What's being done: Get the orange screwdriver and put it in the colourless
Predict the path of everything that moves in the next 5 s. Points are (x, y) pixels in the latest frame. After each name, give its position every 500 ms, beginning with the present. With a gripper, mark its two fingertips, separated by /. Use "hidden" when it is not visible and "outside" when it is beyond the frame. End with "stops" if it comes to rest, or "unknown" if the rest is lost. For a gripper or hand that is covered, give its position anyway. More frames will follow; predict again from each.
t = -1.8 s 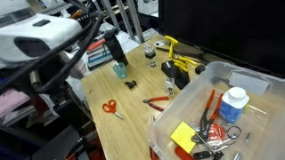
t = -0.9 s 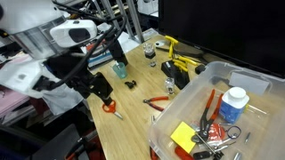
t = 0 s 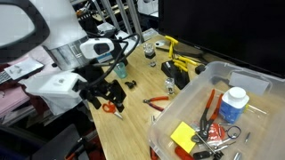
orange and black screwdriver: (153, 140) (153, 140) (153, 140) (153, 140) (153, 140) (153, 140) (152, 141) (147, 140) (147, 136) (147, 127) (145, 107)
black robot gripper: (98, 107)/(121, 110) (116, 118)/(138, 118) (119, 120)/(141, 120) (127, 122)/(148, 122) (133, 124)/(153, 123) (139, 126)/(158, 124) (142, 127)/(152, 126) (145, 126)/(150, 126) (147, 122)/(151, 123) (148, 112)/(152, 113) (144, 92)/(148, 92)

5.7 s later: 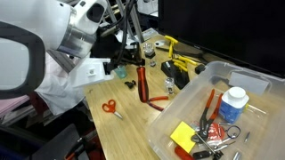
orange and black screwdriver: (142, 78) (165, 75) (158, 79) (150, 85) (144, 90) (141, 93) (141, 93) (144, 97) (159, 99) (175, 98) (182, 99)
black robot gripper: (139, 63)/(143, 62) (160, 54)/(165, 51) (153, 57)/(160, 55) (149, 64)/(155, 62) (145, 71)/(151, 69) (142, 74)/(149, 72) (142, 74)/(149, 72) (147, 78)/(153, 76) (161, 77)/(167, 76) (177, 78)/(184, 76) (184, 81)/(192, 79)

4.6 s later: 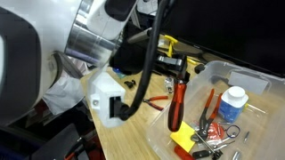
orange and black screwdriver: (178, 98) (184, 99) (184, 105) (182, 110) (179, 114) (177, 118) (175, 123) (183, 126) (193, 125) (196, 124) (191, 123)
black robot gripper: (179, 78)/(187, 76) (186, 81)/(193, 79) (187, 87)/(194, 85) (186, 92)/(193, 91) (183, 97)/(189, 96) (181, 102)/(187, 101) (180, 109)/(186, 108) (189, 113)/(195, 112) (199, 112)/(206, 112) (204, 109)/(216, 111) (208, 102)/(231, 109)

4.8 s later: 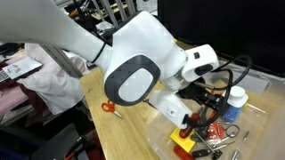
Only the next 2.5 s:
black robot gripper: (203, 104)/(224, 111) (215, 98)/(242, 105) (198, 76)/(224, 82) (171, 72)/(193, 75) (158, 67)/(170, 73) (140, 67)/(147, 67)

